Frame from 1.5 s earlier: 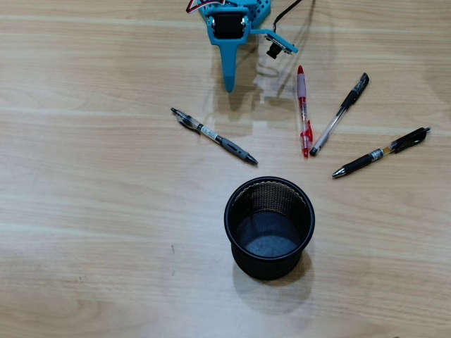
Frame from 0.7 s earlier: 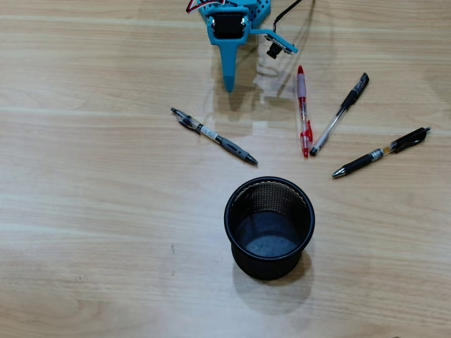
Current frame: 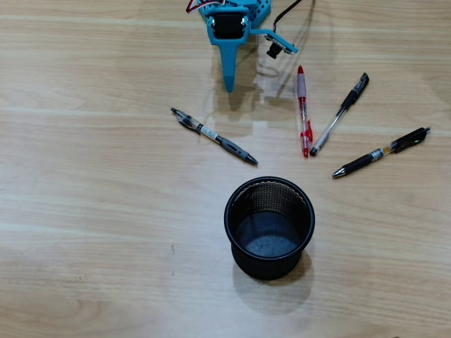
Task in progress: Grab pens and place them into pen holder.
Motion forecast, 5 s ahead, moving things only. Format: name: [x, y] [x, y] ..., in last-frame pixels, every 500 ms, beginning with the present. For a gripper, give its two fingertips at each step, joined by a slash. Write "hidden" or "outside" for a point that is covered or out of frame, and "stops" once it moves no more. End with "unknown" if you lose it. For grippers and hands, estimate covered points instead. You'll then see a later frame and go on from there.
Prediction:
gray-grip retractable pen: [215, 137] [215, 137] [215, 137] [215, 137] [215, 137] [215, 137] [216, 136] [219, 135] [222, 134] [214, 111] [202, 82]
blue robot gripper: [230, 92]/[230, 89] [226, 87]/[227, 85] [222, 82]/[224, 80] [217, 88]/[223, 83] [211, 110]/[224, 98] [205, 133]/[224, 112] [204, 145]/[225, 123] [211, 143]/[225, 127] [217, 140]/[225, 131] [209, 117]/[219, 110] [197, 88]/[210, 84]

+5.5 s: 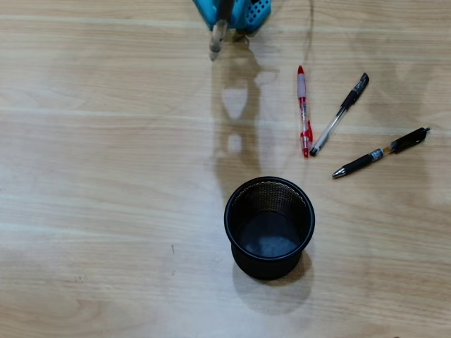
gray-grip retractable pen: [223, 15] [288, 120] [295, 196] [273, 215] [245, 228] [253, 239] [242, 225] [254, 240] [253, 240] [249, 236] [251, 237]
blue robot gripper: outside [277, 131]/[296, 128] [285, 204]/[304, 199] [280, 216]/[302, 211] [275, 193]/[296, 189] [276, 139]/[287, 138] [278, 109]/[285, 110] [280, 99]/[286, 100] [276, 61]/[281, 61] [274, 49]/[288, 48] [277, 68]/[306, 63]

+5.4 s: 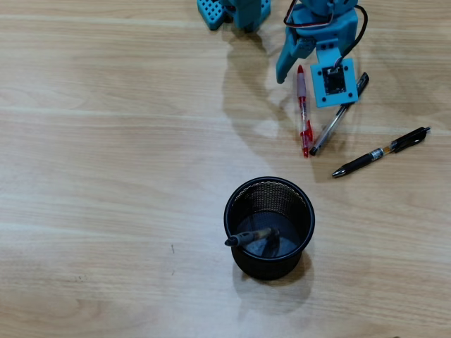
red pen: [304, 111] [304, 111] [306, 111] [314, 103] [304, 87] [316, 83] [316, 128] [283, 197] [277, 214] [271, 231] [267, 241]
blue robot gripper: [280, 83]/[321, 76] [282, 103]/[322, 96] [290, 114]/[321, 108] [308, 104]/[319, 102] [297, 91]/[310, 87] [304, 91]/[320, 85] [304, 142]/[323, 137] [277, 200]/[294, 197] [293, 177]/[306, 176] [309, 155]/[318, 154] [328, 122]/[334, 122]

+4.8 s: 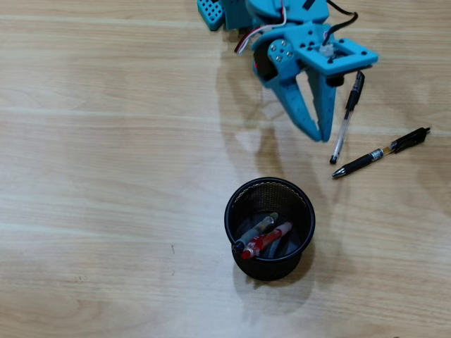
clear pen with black cap: [347, 117] [347, 117] [347, 117] [347, 117] [347, 117] [354, 119] [363, 122] [371, 125] [346, 133] [321, 141] [331, 167]
black pen with silver tip: [382, 152] [382, 152] [382, 152] [382, 152] [382, 152] [398, 160] [417, 169] [437, 178] stops
blue robot gripper: [319, 141]/[326, 142] [341, 94]/[348, 93] [349, 81]/[358, 80] [339, 86]/[362, 89] [323, 95]/[362, 103] [333, 103]/[366, 110] [351, 109]/[372, 114] [369, 116]/[377, 118] [336, 131]/[347, 129] [304, 145]/[316, 139] [312, 181]/[329, 179]

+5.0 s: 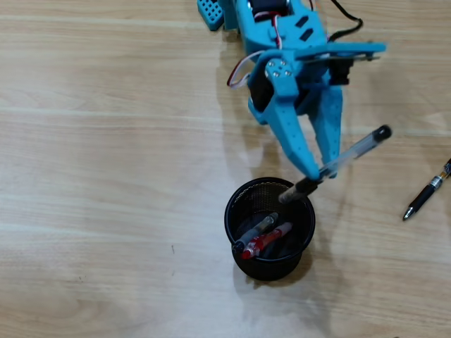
clear pen with black cap: [335, 165] [292, 201] [262, 233] stops
blue robot gripper: [316, 179]/[332, 177] [298, 193]/[321, 189] [321, 194]/[346, 188] [406, 161]/[412, 157] [450, 135]/[450, 129] [449, 152]/[450, 137] [450, 156]/[450, 143] [450, 138]/[450, 136] [445, 106]/[446, 104] [365, 109]/[368, 107] [295, 112]/[301, 111]

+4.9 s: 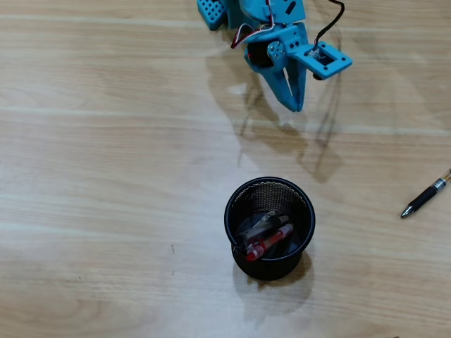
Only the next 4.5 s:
black pen with silver tip: [442, 182] [442, 182] [397, 167] [366, 156] [366, 156] [366, 156] [366, 156] [364, 156] [355, 152] [337, 138]
blue robot gripper: [295, 111]/[300, 111] [304, 113]/[310, 113] [309, 113]/[315, 113] [332, 106]/[338, 105] [350, 110]/[366, 106] [348, 133]/[379, 128] [354, 150]/[387, 145] [353, 159]/[382, 152] [346, 155]/[366, 149] [329, 141]/[342, 136]

